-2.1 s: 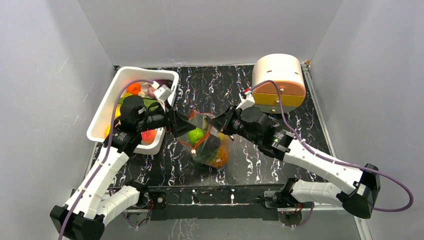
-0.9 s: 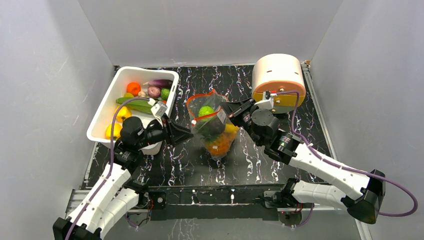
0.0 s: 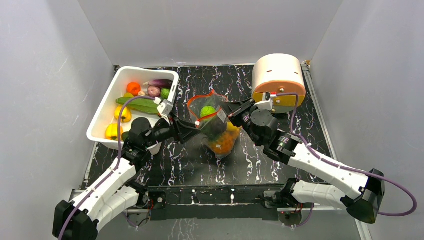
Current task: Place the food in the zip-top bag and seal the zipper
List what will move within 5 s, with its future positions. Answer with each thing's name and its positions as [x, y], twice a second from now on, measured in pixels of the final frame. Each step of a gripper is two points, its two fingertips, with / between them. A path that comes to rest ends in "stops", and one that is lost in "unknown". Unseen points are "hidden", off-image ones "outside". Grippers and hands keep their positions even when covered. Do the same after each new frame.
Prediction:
clear zip-top bag with red zipper, filled with toy food: [214, 124] [214, 125] [213, 132] [211, 140] [211, 143] [211, 144] [211, 144] [210, 144] [209, 145] stops
robot's left gripper: [197, 126]/[201, 130] [199, 128]/[200, 129] [198, 138]/[198, 138] [199, 146]/[199, 146] [199, 147]/[199, 147] [199, 147]/[199, 147] [200, 148]/[200, 148] [200, 149]/[200, 149] [195, 147]/[195, 147] [193, 141]/[195, 149] [197, 141]/[197, 141]
robot's right gripper: [221, 103]/[221, 103] [220, 103]/[220, 103] [225, 114]/[226, 116] [224, 134]/[229, 125] [208, 143]/[207, 133] [200, 145]/[196, 136] [196, 146]/[194, 141] [196, 144]/[196, 144] [194, 140]/[194, 139] stops

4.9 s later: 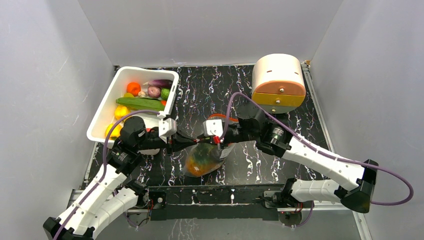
clear zip-top bag with red zipper, filled with toy food: [209, 148] [211, 152] [212, 155] [211, 157] [210, 157] [208, 155] [207, 149] [210, 154] [208, 160] [203, 151] [202, 146]
robot's left gripper: [197, 142]/[197, 142] [196, 142]/[196, 142] [200, 136]/[201, 143] [200, 145]/[200, 145] [194, 143]/[194, 143] [188, 136]/[188, 136] [179, 130]/[179, 130] [182, 137]/[182, 137] [182, 143]/[182, 143] [168, 131]/[177, 133] [165, 124]/[178, 129]
robot's right gripper: [198, 140]/[198, 140] [208, 142]/[208, 141] [208, 145]/[208, 145] [204, 145]/[204, 145] [210, 144]/[210, 144] [224, 142]/[224, 142] [243, 137]/[243, 137] [248, 143]/[249, 142] [236, 137]/[236, 137] [221, 118]/[221, 118] [220, 118]/[220, 118]

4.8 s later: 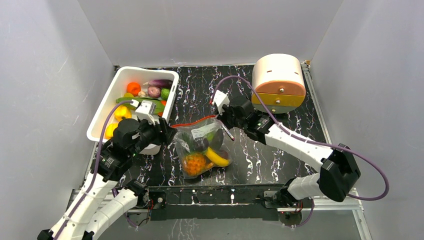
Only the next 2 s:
robot's left gripper: [166, 126]/[177, 129] [164, 122]/[181, 129] [166, 117]/[184, 125] [160, 106]/[178, 110] [163, 108]/[180, 112]
robot's right gripper: [219, 116]/[219, 116] [221, 122]/[221, 122] [223, 123]/[228, 118] [231, 119]/[249, 109] [238, 117]/[255, 113]

